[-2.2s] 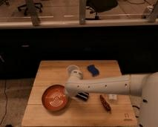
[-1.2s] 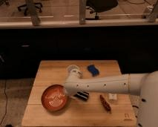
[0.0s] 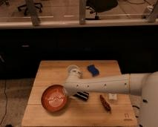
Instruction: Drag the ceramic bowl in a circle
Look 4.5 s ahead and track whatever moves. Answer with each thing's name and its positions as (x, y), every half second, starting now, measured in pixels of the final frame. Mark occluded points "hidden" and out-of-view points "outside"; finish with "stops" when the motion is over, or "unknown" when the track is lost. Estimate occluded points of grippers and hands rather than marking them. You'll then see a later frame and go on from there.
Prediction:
reddish-brown ceramic bowl: (55, 98) (55, 98) (54, 98) (54, 98) (54, 98) (53, 98) (53, 99) (53, 98) (53, 98) (52, 99)

